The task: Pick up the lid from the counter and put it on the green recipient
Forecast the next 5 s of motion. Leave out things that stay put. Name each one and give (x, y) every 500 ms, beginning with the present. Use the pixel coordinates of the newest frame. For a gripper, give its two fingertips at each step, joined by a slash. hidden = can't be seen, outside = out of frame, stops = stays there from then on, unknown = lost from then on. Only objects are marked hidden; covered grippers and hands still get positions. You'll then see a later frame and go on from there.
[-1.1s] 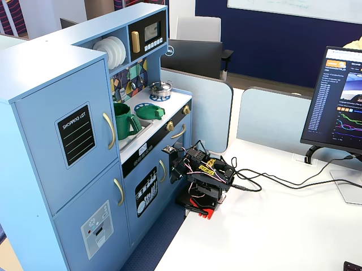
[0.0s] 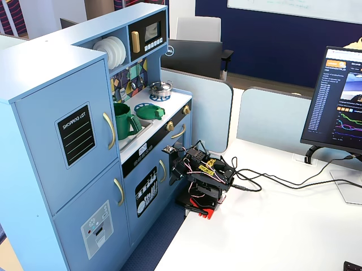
green lid: (150, 112) (150, 112) (150, 112) (150, 112) (149, 110) (140, 99) (126, 95) (120, 102) (120, 104) (121, 108) (121, 108)
black robot gripper: (170, 185)/(171, 184) (162, 158)/(166, 156) (154, 132)/(160, 128) (149, 115)/(156, 111) (150, 112)/(155, 109) (146, 100)/(149, 98) (133, 95)/(137, 94) (125, 102)/(129, 100) (125, 104)/(128, 102) (123, 109)/(129, 104) (128, 113)/(138, 104)

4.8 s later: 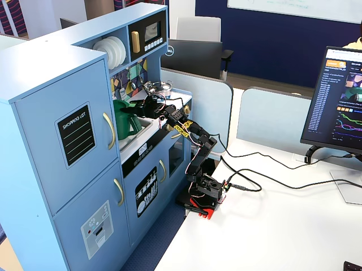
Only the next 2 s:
black robot gripper: (120, 110)/(130, 102) (139, 118)/(150, 108) (161, 170)/(163, 168) (170, 185)/(171, 184) (170, 185)/(171, 184)

